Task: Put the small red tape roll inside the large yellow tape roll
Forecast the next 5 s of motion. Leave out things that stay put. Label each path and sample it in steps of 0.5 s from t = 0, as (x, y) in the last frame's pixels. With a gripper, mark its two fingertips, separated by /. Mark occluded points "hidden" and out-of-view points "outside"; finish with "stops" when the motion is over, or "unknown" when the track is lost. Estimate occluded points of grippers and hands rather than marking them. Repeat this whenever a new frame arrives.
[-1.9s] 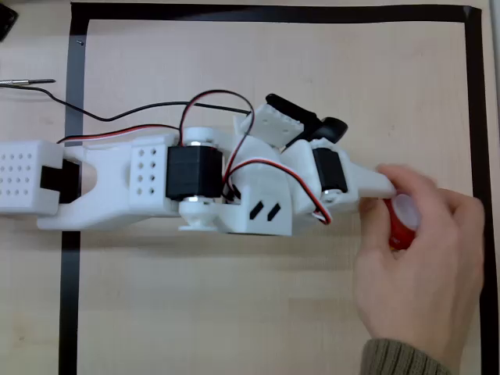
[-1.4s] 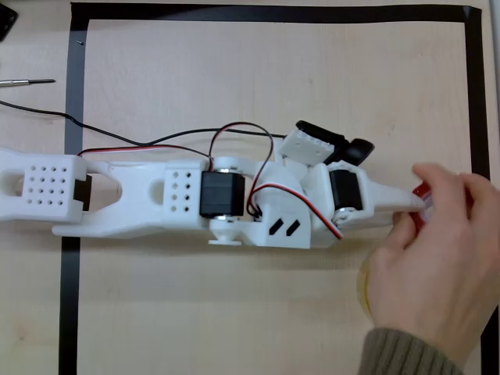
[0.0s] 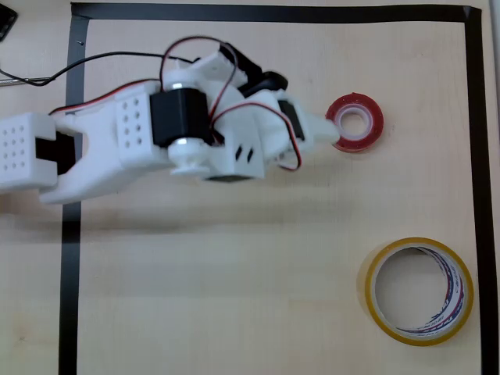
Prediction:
small red tape roll: (354, 123) (354, 123) (354, 123) (354, 123) (354, 123) (354, 123) (340, 118) (321, 123) (318, 122) (315, 120) (312, 118)
gripper: (303, 155)/(333, 141) (324, 89)/(352, 69) (336, 135)/(366, 121) (328, 111)/(357, 95) (312, 123)/(340, 110) (323, 127)/(336, 121) (311, 133)/(312, 133) (290, 148)/(297, 146) (278, 161)/(282, 159) (290, 181)/(315, 174) (275, 107)/(315, 69)

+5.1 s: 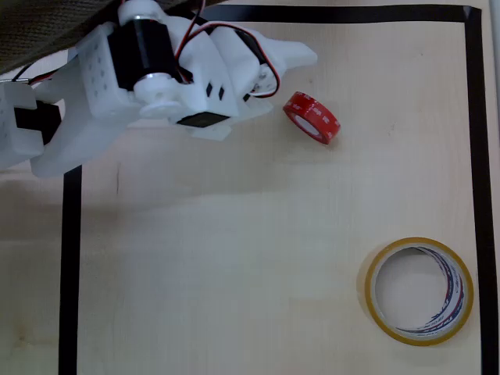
small red tape roll: (312, 118) (312, 118) (312, 118) (312, 118) (312, 118) (309, 126) (309, 147) (354, 187) (394, 242) (410, 274) (419, 292)
gripper: (275, 103)/(313, 63) (270, 86)/(301, 39) (268, 89)/(300, 43) (258, 97)/(285, 49) (280, 121)/(307, 78) (302, 128)/(317, 104) (304, 146)/(310, 137) (351, 180)/(358, 171) (396, 244)/(403, 235) (414, 278)/(421, 269) (414, 291)/(427, 274)

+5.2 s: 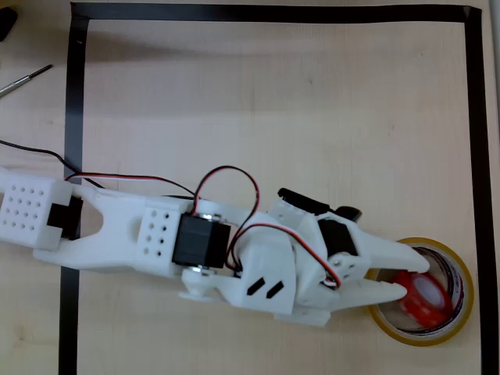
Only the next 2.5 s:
small red tape roll: (423, 298) (417, 290) (412, 283) stops
gripper: (414, 291)/(429, 272) (399, 294)/(419, 276) (270, 327)/(290, 349) (157, 211)/(162, 213) (70, 199)/(70, 199) (80, 190)/(80, 190)

